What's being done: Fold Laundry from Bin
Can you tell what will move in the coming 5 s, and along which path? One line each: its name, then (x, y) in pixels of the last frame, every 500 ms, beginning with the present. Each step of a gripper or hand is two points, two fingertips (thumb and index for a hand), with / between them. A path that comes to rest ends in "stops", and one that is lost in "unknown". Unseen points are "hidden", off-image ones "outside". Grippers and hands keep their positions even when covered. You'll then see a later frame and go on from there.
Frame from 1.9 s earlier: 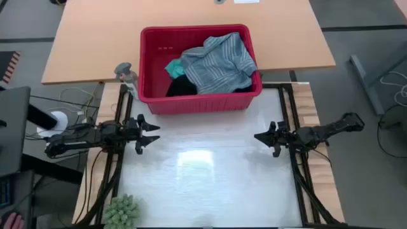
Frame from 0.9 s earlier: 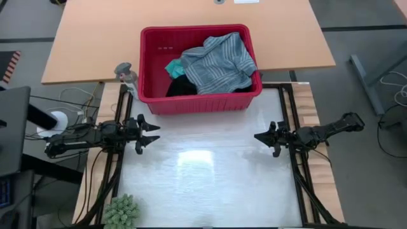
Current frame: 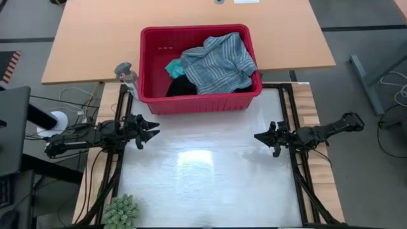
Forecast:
blue striped shirt: (219, 65) (219, 65) (219, 65) (219, 65) (219, 65) (219, 65) (218, 64) (212, 72) (200, 107) (200, 119) (200, 131)
left gripper: (160, 124)/(160, 131) (166, 100)/(169, 109) (179, 69)/(179, 80) (194, 47)/(188, 56) (199, 50)/(192, 59) (200, 51)/(195, 58) (201, 48)/(199, 51) (193, 48)/(193, 51) (171, 128)/(170, 131) (176, 160)/(174, 162) (180, 191)/(178, 193)
right gripper: (254, 135)/(254, 137) (255, 132)/(255, 134) (255, 131)/(255, 132) (254, 131)/(254, 134) (254, 130)/(254, 136) (254, 129)/(254, 136) (256, 124)/(255, 131) (259, 117)/(257, 123) stops
human hand: outside outside outside (183, 209)/(172, 188) (195, 190)/(176, 175) (194, 187)/(179, 174) (191, 192)/(183, 179) outside outside outside outside

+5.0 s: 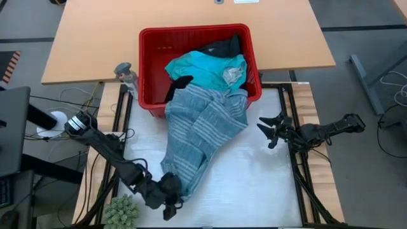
blue striped shirt: (200, 131) (188, 145) (180, 160) stops
left gripper: (180, 191)/(178, 193) (161, 198)/(159, 200) (162, 200)/(160, 202) (163, 196)/(156, 203) (170, 176)/(162, 189) (178, 166)/(162, 181) (181, 170)/(168, 187) (185, 168)/(175, 184) (185, 165)/(179, 179) (189, 165)/(182, 181) (188, 167)/(182, 182)
right gripper: (259, 118)/(256, 124) (253, 128)/(252, 135) (244, 132)/(242, 142) (227, 133)/(224, 144) (223, 132)/(220, 143) (229, 128)/(226, 139) (231, 127)/(228, 139) stops

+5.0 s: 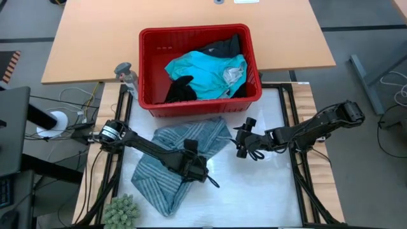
blue striped shirt: (179, 160) (179, 160) (179, 159) (179, 159) (179, 158) (178, 160) (178, 161) (181, 160) (199, 151) (217, 142) (235, 134)
left gripper: (188, 167)/(182, 182) (189, 168)/(184, 183) (192, 166)/(187, 181) (193, 158)/(189, 174) (194, 152)/(189, 168) (194, 151)/(189, 167) (194, 150)/(189, 166) (195, 148)/(190, 164) (202, 142)/(198, 156) (209, 135)/(206, 148) (219, 128)/(218, 139)
right gripper: (233, 128)/(230, 139) (233, 128)/(230, 139) (234, 128)/(231, 139) (234, 129)/(231, 140) (231, 129)/(228, 139) (228, 126)/(226, 137) (224, 123)/(225, 134) (224, 119)/(226, 129) (238, 112)/(239, 120) (252, 105)/(252, 110) (269, 97)/(268, 100)

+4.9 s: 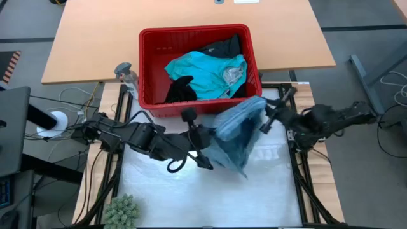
blue striped shirt: (231, 135) (251, 128) (265, 126) (260, 143) (254, 160) (251, 165) (252, 151) (242, 142) (224, 146) (210, 155) (200, 162)
left gripper: (214, 130)/(213, 141) (238, 120)/(238, 130) (257, 117)/(258, 126) (257, 140)/(256, 153) (256, 164)/(253, 181) (260, 159)/(259, 173) (259, 145)/(258, 152) (225, 133)/(226, 136) (186, 138)/(187, 141) (167, 154)/(168, 156) (155, 164)/(155, 166)
right gripper: (263, 99)/(263, 102) (290, 87)/(290, 90) (308, 81)/(308, 84) (293, 98)/(292, 102) (277, 116)/(275, 119) (260, 119)/(258, 122) (265, 107)/(263, 110) (261, 96)/(259, 98) (227, 98)/(226, 101) (189, 112)/(189, 114) (171, 121)/(171, 126)

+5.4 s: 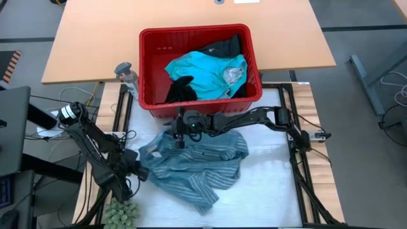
left gripper: (146, 169)/(146, 172) (145, 166)/(145, 173) (144, 155)/(144, 172) (153, 152)/(151, 167) (162, 150)/(159, 161) (169, 147)/(165, 157) (169, 146)/(165, 156) (170, 145)/(165, 156) (168, 149)/(166, 155) (165, 152)/(165, 155) (159, 153)/(159, 156)
right gripper: (163, 124)/(165, 132) (177, 121)/(179, 132) (205, 117)/(207, 128) (218, 126)/(218, 138) (231, 135)/(230, 149) (241, 143)/(239, 157) (238, 146)/(237, 156) (236, 149)/(235, 155) (234, 141)/(234, 143) (231, 118)/(231, 121) (240, 99)/(242, 108)

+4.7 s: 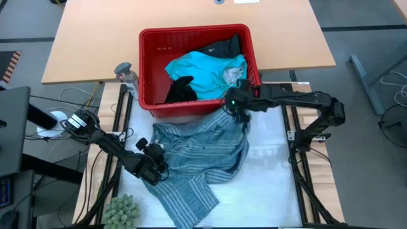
blue striped shirt: (195, 163) (192, 163) (191, 163) (191, 163) (191, 163) (193, 167) (195, 171) stops
left gripper: (164, 152)/(163, 155) (157, 153)/(157, 156) (156, 153)/(156, 156) (156, 153)/(156, 156) (156, 153)/(156, 156) (154, 156)/(153, 159) (152, 158)/(151, 161) (152, 158)/(152, 162) (153, 159)/(153, 162) stops
right gripper: (229, 107)/(230, 110) (243, 104)/(245, 116) (239, 134)/(241, 149) (229, 137)/(231, 149) (231, 145)/(233, 151) (241, 167)/(242, 170) (249, 186)/(249, 190) (250, 179)/(247, 188) (248, 175)/(245, 185) (245, 172)/(244, 183) (242, 170)/(242, 180)

